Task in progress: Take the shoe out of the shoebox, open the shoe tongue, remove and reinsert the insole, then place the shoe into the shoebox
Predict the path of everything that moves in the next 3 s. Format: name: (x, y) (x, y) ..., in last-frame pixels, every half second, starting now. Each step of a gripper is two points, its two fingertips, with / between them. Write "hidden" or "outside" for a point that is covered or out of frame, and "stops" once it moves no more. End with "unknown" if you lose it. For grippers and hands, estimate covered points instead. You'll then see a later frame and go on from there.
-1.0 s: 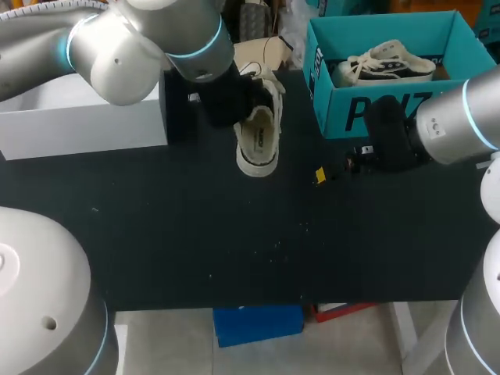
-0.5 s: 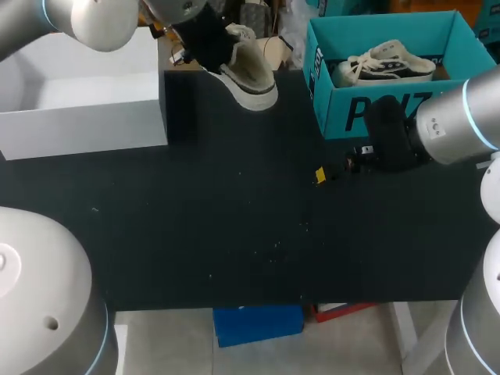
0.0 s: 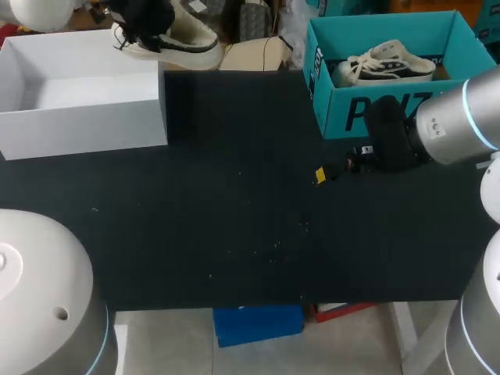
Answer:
black and white sneaker: (168, 40) (132, 52) (96, 65) (72, 76) (68, 84) (71, 95) (75, 111)
robot's left gripper: (162, 48)/(161, 49) (102, 69)/(102, 70) (83, 80)/(83, 82) (73, 79)/(73, 80) (73, 90)/(73, 91) (75, 100)/(75, 101) (77, 111)/(77, 113)

